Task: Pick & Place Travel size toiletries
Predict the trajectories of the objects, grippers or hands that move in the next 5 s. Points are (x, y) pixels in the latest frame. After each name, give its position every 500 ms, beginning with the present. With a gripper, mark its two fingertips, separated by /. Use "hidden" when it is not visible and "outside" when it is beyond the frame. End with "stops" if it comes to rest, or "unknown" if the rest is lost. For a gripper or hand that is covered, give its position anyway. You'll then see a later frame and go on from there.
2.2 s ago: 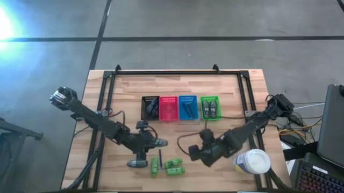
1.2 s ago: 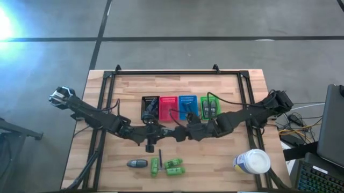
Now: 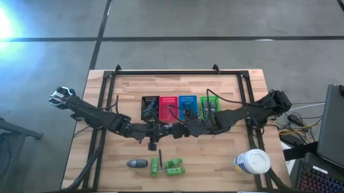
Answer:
dark grey roll-on bottle: (169, 130) (170, 129) (175, 128) (192, 119) (211, 109) (213, 109) stops
robot's left gripper: (168, 123)/(168, 132) (168, 122)/(168, 132) (164, 121)/(165, 132) (154, 121)/(154, 132) (147, 129)/(146, 140) (146, 130)/(145, 140) (147, 129)/(147, 139) (140, 140)/(137, 151) (141, 158)/(138, 170) (138, 157)/(137, 170) (138, 158)/(137, 165)
robot's right gripper: (168, 130)/(172, 130) (168, 130)/(171, 130) (172, 129)/(175, 129) (211, 111)/(215, 111) (216, 109)/(220, 108) (212, 107)/(216, 108) (212, 109)/(219, 108) (210, 96)/(219, 94) (209, 110)/(220, 106) (208, 114)/(220, 109) (196, 119)/(206, 115)

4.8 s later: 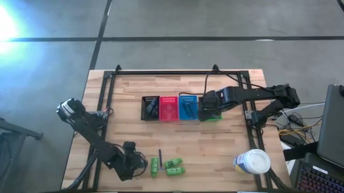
dark grey roll-on bottle: (137, 164) (144, 152) (160, 133) (167, 130) (169, 130) (170, 130) (170, 130) hidden hidden hidden (208, 110)
robot's left gripper: (137, 157)/(137, 168) (144, 148)/(145, 156) (161, 125)/(161, 132) (169, 125)/(169, 133) (170, 125)/(170, 133) (171, 125)/(171, 133) (171, 123)/(171, 133) (159, 117)/(160, 129) (157, 117)/(158, 129) (155, 118)/(156, 130) (147, 142)/(143, 153)
robot's right gripper: (205, 115)/(216, 111) (185, 124)/(193, 122) (173, 133)/(180, 132) (168, 133)/(177, 131) (170, 134)/(176, 133) (171, 134)/(177, 133) (172, 132)/(177, 132) (206, 116)/(213, 116) (206, 108)/(212, 108) (206, 110)/(215, 110) (202, 124)/(214, 120)

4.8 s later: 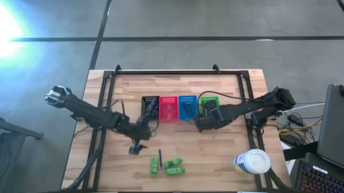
small green bottle: (173, 163) (173, 163) (173, 163) (173, 163) (173, 163) (173, 163) (173, 163) (175, 155) (171, 151) (170, 146) (169, 142)
robot's left gripper: (152, 135)/(149, 146) (147, 152)/(144, 163) (145, 155)/(144, 167) (146, 155)/(145, 166) (143, 151)/(142, 163) (144, 150)/(142, 161) (144, 150)/(143, 161) (144, 150)/(143, 161) (158, 139)/(156, 151) (162, 133)/(162, 144) (163, 135)/(162, 146)
robot's right gripper: (202, 115)/(213, 112) (194, 148)/(203, 141) (183, 164)/(184, 153) (179, 167)/(176, 155) (177, 165)/(174, 156) (177, 168)/(174, 158) (176, 167)/(175, 160) (178, 159)/(178, 153) (175, 157)/(176, 152) (172, 150)/(173, 146) (172, 146)/(173, 143)

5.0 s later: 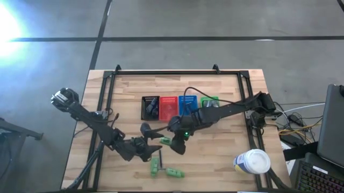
small green bottle: (169, 142) (165, 143) (164, 143) (163, 138) (164, 120) (169, 107) (171, 111) stops
robot's left gripper: (163, 135)/(162, 146) (165, 136)/(165, 143) (165, 137)/(165, 142) (163, 134)/(163, 138) (163, 118)/(165, 120) (168, 108)/(170, 108) (166, 109)/(171, 109) (171, 126)/(173, 133) (152, 161)/(145, 165) (158, 162)/(151, 164) (155, 163)/(148, 165)
robot's right gripper: (172, 146)/(173, 143) (168, 146)/(170, 143) (167, 147)/(168, 143) (167, 144)/(170, 139) (184, 112)/(194, 106) (189, 110)/(200, 103) (191, 112)/(202, 104) (194, 127)/(202, 117) (195, 144)/(201, 133) (194, 146)/(201, 135) (193, 146)/(199, 136)

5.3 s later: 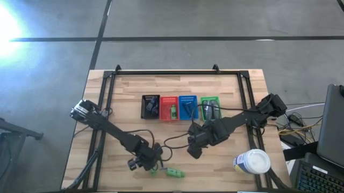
small green bottle: (154, 167) (161, 142) (164, 120) (167, 108) stops
small green bottle: (175, 173) (175, 173) (175, 173) (175, 173) (175, 173) (175, 173) (175, 173) (176, 173) (177, 173) (177, 172) (176, 154)
robot's left gripper: (152, 161)/(148, 164) (157, 139)/(158, 145) (162, 116)/(166, 118) (167, 110)/(171, 110) (165, 111)/(172, 110) (170, 143)/(166, 152) (176, 163)/(170, 170) (180, 167)/(172, 173) (176, 166)/(169, 172) (177, 166)/(172, 171) (173, 140)/(173, 146)
robot's right gripper: (193, 146)/(199, 136) (190, 144)/(199, 136) (187, 135)/(196, 130) (190, 125)/(198, 122) (190, 125)/(199, 121) (191, 130)/(200, 123) (197, 133)/(205, 127) (199, 136)/(207, 131) (202, 135)/(209, 130) (202, 135)/(211, 129) (207, 125)/(215, 120)

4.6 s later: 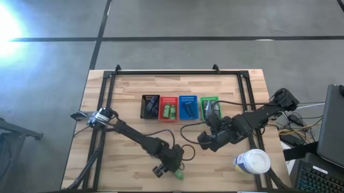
small green bottle: (177, 172) (175, 149) (174, 127) (172, 108) (170, 109) (170, 109) (170, 109) (170, 109) (170, 109) (170, 109) hidden
black disposable razor: hidden hidden hidden (160, 154) (160, 154) (160, 154) (160, 154) (160, 154) (171, 144) (186, 125) (193, 105)
robot's left gripper: (176, 165)/(172, 169) (169, 130)/(171, 136) (163, 111)/(167, 111) (167, 106)/(173, 107) (167, 136)/(168, 144) (157, 147)/(157, 156) (158, 149)/(159, 158) (154, 154)/(154, 158) (160, 155)/(161, 156) (187, 121)/(188, 122) (193, 108)/(194, 109)
robot's right gripper: (202, 135)/(211, 129) (209, 119)/(217, 115) (214, 103)/(222, 100) (216, 101)/(225, 97) (223, 104)/(231, 98) (226, 104)/(232, 100) (226, 105)/(233, 100) (226, 105)/(233, 99) (224, 107)/(230, 102) (213, 109)/(216, 103) (202, 113)/(203, 106)

